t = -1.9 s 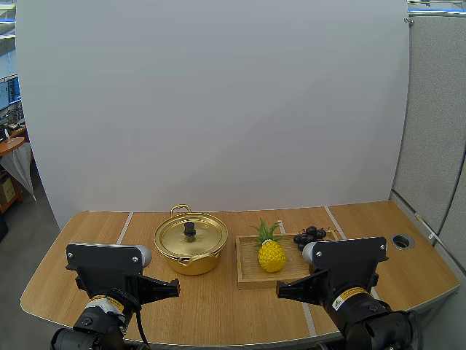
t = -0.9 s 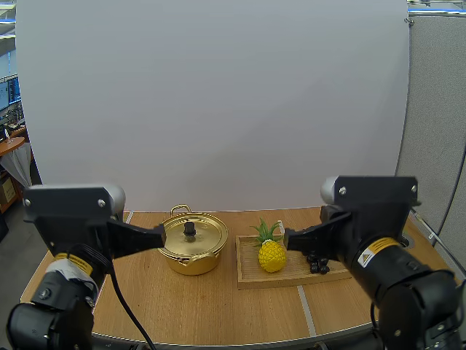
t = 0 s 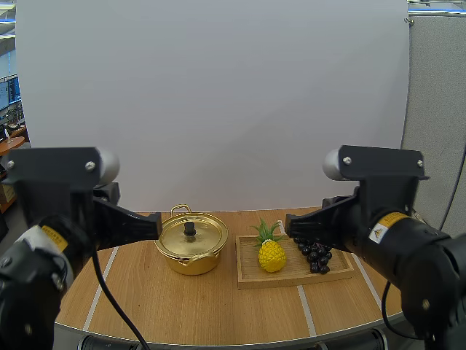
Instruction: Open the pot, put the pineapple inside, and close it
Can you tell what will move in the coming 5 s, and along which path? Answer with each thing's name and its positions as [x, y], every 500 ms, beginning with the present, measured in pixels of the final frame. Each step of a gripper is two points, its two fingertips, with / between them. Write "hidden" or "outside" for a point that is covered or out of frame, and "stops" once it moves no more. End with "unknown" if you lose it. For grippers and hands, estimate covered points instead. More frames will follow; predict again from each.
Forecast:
gold pot lid with black knob: [191, 235] [191, 235] [191, 235] [191, 235] [191, 235] [191, 235] [191, 235] [191, 235] [191, 235] [184, 145] [168, 55]
robot's left gripper: [115, 190]/[115, 190] [144, 180]/[144, 180] [141, 189]/[166, 188] [145, 185]/[177, 195] [179, 200]/[204, 212] [183, 214]/[205, 225] [183, 217]/[205, 228] [188, 222]/[199, 227] [188, 222]/[197, 226] [183, 143]/[193, 148] [156, 24]/[169, 28]
robot's right gripper: [326, 209]/[326, 209] [305, 227]/[305, 227] [290, 222]/[317, 223] [284, 222]/[321, 223] stops

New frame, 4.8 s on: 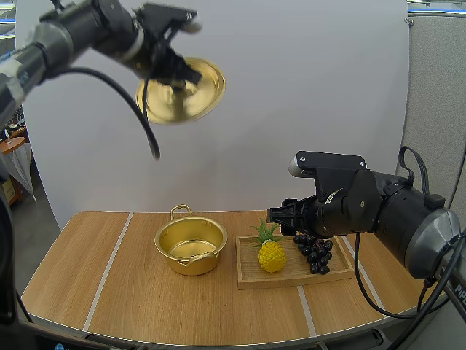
gold pot lid with black knob: [181, 90] [150, 1] [136, 0] stops
yellow toy pineapple: [270, 249] [270, 249] [270, 249] [270, 249] [270, 249] [270, 249] [271, 248] [267, 241] [246, 207] [228, 202] [211, 217]
robot's left gripper: [171, 68]/[183, 73] outside outside stops
robot's right gripper: [284, 222]/[321, 223] [283, 221]/[320, 223] [258, 216]/[294, 214] [253, 231]/[286, 230] [260, 239]/[292, 238] [259, 252]/[290, 252] [258, 258]/[289, 259] [260, 261]/[286, 261] [239, 223]/[266, 220] [187, 206]/[214, 200] [180, 235]/[206, 227]

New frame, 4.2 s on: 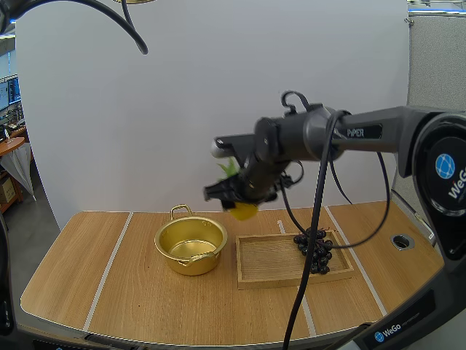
yellow toy pineapple: [238, 193] [221, 208] [204, 223] [187, 238] [190, 241] [194, 244] stops
robot's right gripper: [218, 204]/[246, 200] [180, 223]/[207, 215] [180, 240]/[204, 231] [179, 249]/[203, 241] [181, 256]/[207, 246] [180, 252]/[207, 242] [175, 217]/[206, 209] [183, 185]/[218, 177] [219, 144]/[263, 137] [266, 141]/[315, 133] [293, 188]/[313, 184]

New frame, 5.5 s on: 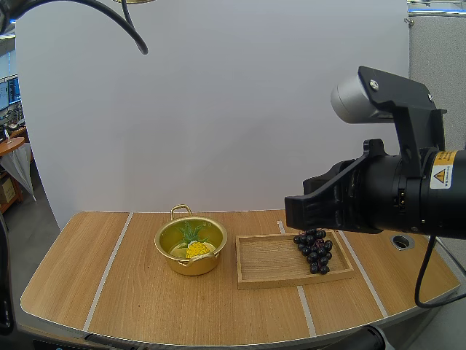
gold pot lid with black knob: [135, 0] [135, 0] [135, 0] [138, 0] [140, 0] [151, 23] [159, 81] [170, 151] [181, 193] [189, 222] [193, 232]
robot's left gripper: outside outside outside outside outside outside [150, 33]/[163, 38] [163, 132]/[173, 138] [178, 180]/[187, 187] [189, 211]/[196, 216] [193, 218]/[200, 224]
robot's right gripper: [305, 189]/[305, 189] [314, 170]/[314, 170] [305, 220]/[305, 220] [282, 237]/[282, 237] [271, 232]/[271, 232] [264, 204]/[264, 204] [263, 205]/[263, 205] [262, 211]/[262, 211] stops

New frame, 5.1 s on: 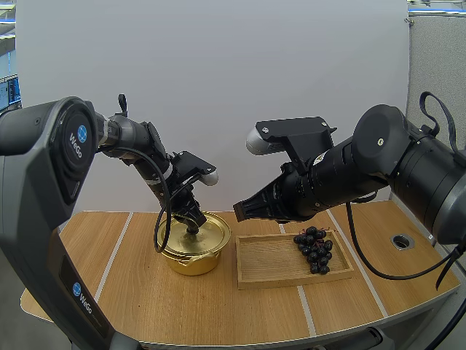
robot's left gripper: [193, 218]/[200, 224] [189, 221]/[196, 227] [189, 221]/[196, 227] [185, 208]/[202, 224] [175, 152]/[195, 175] [149, 110]/[184, 138] [155, 161]/[156, 162] [137, 163]/[138, 163] [137, 171]/[137, 171] [138, 197]/[138, 197] [141, 236]/[141, 236]
robot's right gripper: [262, 211]/[262, 211] [262, 211]/[262, 211] [262, 211]/[262, 211] [262, 211]/[262, 211] [262, 211]/[262, 211] [260, 209]/[260, 209] [263, 196]/[263, 196] [304, 152]/[304, 152] [342, 150]/[342, 150] [331, 183]/[331, 183] [318, 250]/[318, 250]

